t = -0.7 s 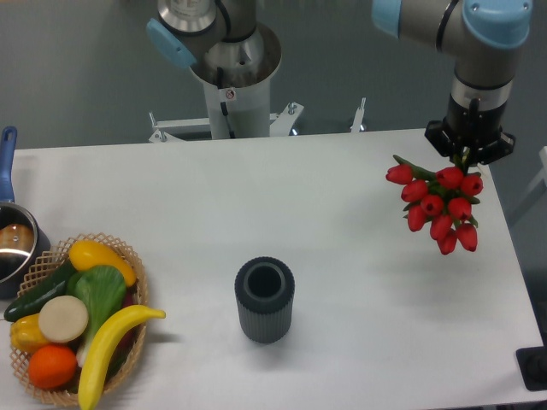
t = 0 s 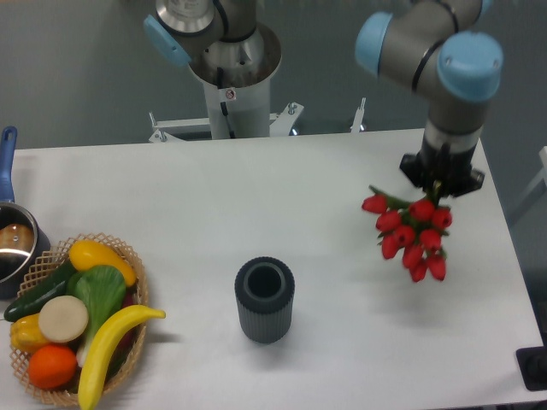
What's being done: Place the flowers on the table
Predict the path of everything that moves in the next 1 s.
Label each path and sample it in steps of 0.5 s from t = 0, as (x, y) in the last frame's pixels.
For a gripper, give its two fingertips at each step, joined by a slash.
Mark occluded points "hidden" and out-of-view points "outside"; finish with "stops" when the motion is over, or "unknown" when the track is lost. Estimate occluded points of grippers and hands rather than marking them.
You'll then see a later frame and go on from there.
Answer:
bouquet of red tulips: (413, 231) (376, 277) (359, 267)
black robot gripper: (430, 194)/(442, 196) (397, 238)/(416, 244) (381, 231)/(434, 245)

